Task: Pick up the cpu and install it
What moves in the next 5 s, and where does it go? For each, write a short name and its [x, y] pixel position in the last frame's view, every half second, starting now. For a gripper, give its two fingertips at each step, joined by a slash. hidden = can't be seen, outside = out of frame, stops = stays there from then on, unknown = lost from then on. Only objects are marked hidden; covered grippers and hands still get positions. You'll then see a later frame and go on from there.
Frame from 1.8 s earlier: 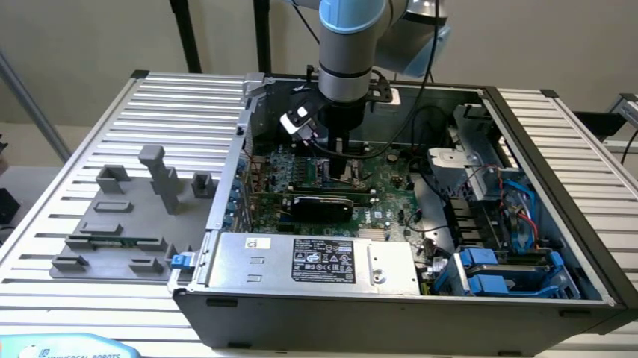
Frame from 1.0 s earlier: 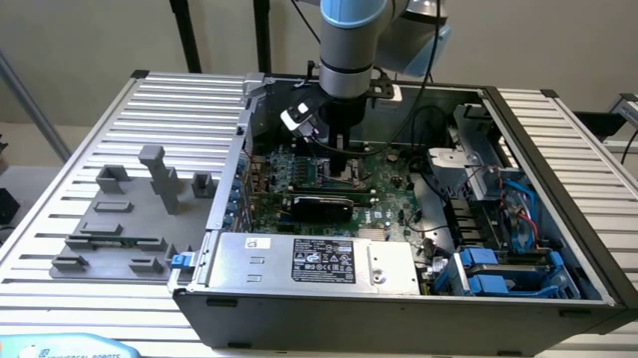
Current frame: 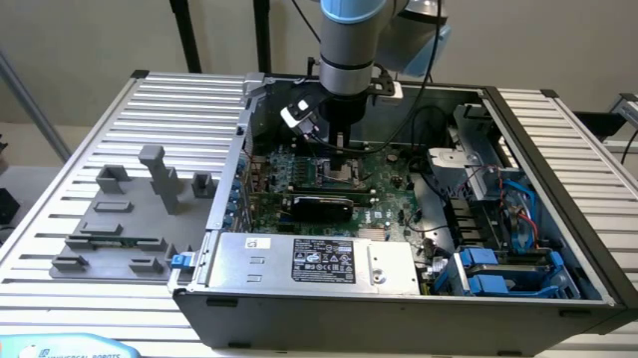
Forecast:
gripper: [336, 170]/[336, 158] [336, 167]/[336, 161] [336, 164]/[336, 164] [336, 164]/[336, 164] [336, 164]/[336, 164] [336, 164]/[336, 164] [345, 162]/[345, 162] [356, 157]/[356, 157] [370, 152]/[370, 152] [384, 151]/[384, 150] [395, 151]/[395, 151]

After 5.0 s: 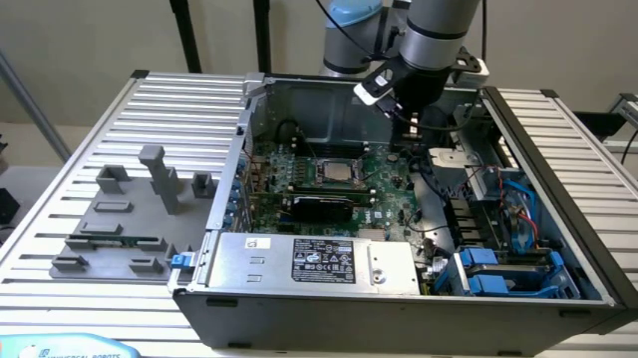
metal CPU retention plate: [366, 163] [366, 163] [366, 163] [366, 163] [365, 163] [362, 162] [358, 161] [353, 162] [347, 164] [342, 167] [338, 169]
gripper: [395, 151]/[395, 151] [396, 154]/[396, 153] [395, 157]/[395, 157] [394, 161]/[394, 161] [389, 162]/[389, 161] [379, 161]/[379, 161] [367, 161]/[367, 160] [357, 160]/[357, 160] [346, 160]/[346, 159] [335, 159]/[335, 159] [326, 160]/[326, 160]

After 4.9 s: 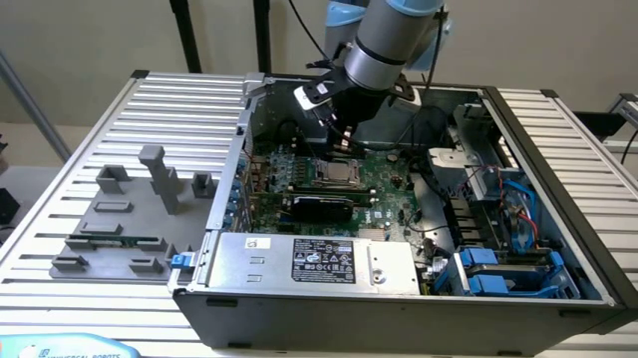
gripper: [327, 160]/[327, 160] [325, 163]/[325, 163] [323, 166]/[323, 166] [320, 170]/[320, 169] [319, 172]/[319, 172] [319, 174]/[319, 173] [319, 172]/[319, 171] [316, 165]/[316, 165] [309, 162]/[309, 161] [304, 161]/[304, 161] [298, 161]/[298, 161]

